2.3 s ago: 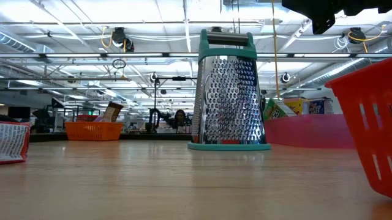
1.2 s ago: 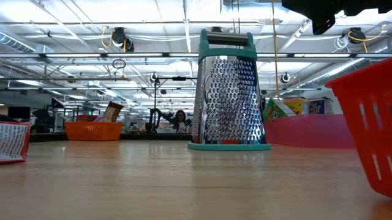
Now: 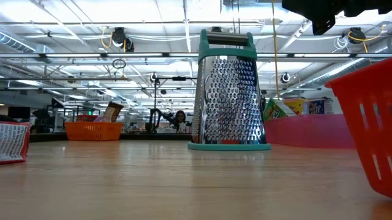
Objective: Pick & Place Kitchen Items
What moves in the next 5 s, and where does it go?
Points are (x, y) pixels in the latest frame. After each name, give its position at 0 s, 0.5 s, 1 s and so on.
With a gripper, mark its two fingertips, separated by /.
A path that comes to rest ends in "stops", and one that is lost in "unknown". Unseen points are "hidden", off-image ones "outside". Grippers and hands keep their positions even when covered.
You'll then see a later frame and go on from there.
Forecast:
red Froot Loops cereal box: (5, 142) (5, 142) (5, 142) (5, 142) (5, 142) (5, 142) (5, 142) (5, 142) (5, 142) (5, 142) (19, 141)
robot's right gripper: outside/(285, 4) outside/(285, 5) outside/(285, 6) outside/(285, 6) outside/(285, 6) outside/(285, 7) outside/(285, 7) outside/(285, 7) outside/(285, 7) outside/(285, 7) outside

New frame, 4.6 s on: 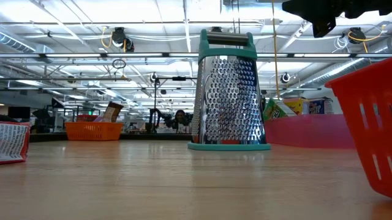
purple Raisin Bran cereal box: hidden hidden (64, 12) (113, 16) (173, 21) (234, 26) (249, 28) (252, 28) (255, 28) (273, 24) (293, 27)
red Froot Loops cereal box: (5, 142) (22, 141) stops
robot's right gripper: outside/(285, 7) outside outside outside outside/(254, 3) outside/(253, 8) outside/(224, 27) outside/(229, 13) outside/(239, 4) outside outside/(277, 3)

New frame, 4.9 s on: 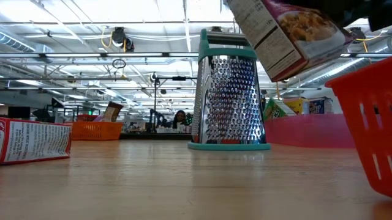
purple Raisin Bran cereal box: (289, 28) (310, 24) (308, 40) (310, 53) (315, 64) (319, 75) (320, 83) (320, 95) (319, 108) (320, 111) (322, 114)
robot's right gripper: outside/(271, 4) (301, 7)/(297, 12) (297, 36)/(297, 38) (305, 44)/(306, 45) (312, 63)/(314, 63) (315, 77)/(316, 77) (316, 83)/(317, 83) (318, 94)/(320, 94) (315, 110)/(318, 110) (313, 116)/(322, 114) (303, 104)/(313, 103)

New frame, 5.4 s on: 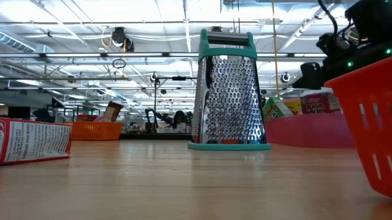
red Froot Loops cereal box: (24, 141) (24, 141) (24, 141) (24, 141) (24, 141) (24, 141) (21, 142) (19, 144) (19, 142) (16, 141) (14, 142)
robot's left gripper: outside (148, 1)/outside (68, 34)/(80, 17) (32, 44)/(43, 38) (32, 47)/(49, 41) outside/(5, 101) outside outside (11, 86)/(30, 87) (34, 105)/(57, 103) (29, 136)/(51, 146)
robot's right gripper: (294, 85)/(304, 84) (290, 54)/(297, 58) (303, 19)/(300, 31) (311, 8)/(305, 23) stops

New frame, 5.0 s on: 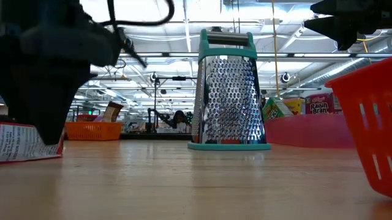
red Froot Loops cereal box: (14, 142) (13, 140) (20, 132) (69, 73) (168, 12) hidden hidden hidden hidden hidden hidden
robot's left gripper: (29, 136)/(51, 146) (28, 142)/(36, 147) (41, 133)/(41, 133) (112, 60)/(112, 60) outside outside outside outside outside outside outside
robot's right gripper: (311, 9)/(305, 23) (311, 9)/(305, 23) (311, 9)/(305, 23) (311, 9)/(305, 23) (311, 9)/(305, 23) outside/(314, 1) outside outside outside outside outside

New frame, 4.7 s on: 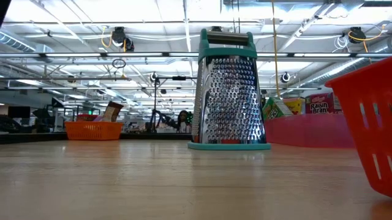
red Froot Loops cereal box: hidden hidden hidden hidden (300, 6) (303, 37) (305, 69) (305, 73) (303, 79) (303, 96) (301, 109)
robot's right gripper: outside outside outside outside outside (311, 33)/(311, 34) (313, 66)/(313, 66) (314, 77)/(315, 77) (313, 82)/(314, 82) (315, 93)/(316, 93) (314, 110)/(315, 110)

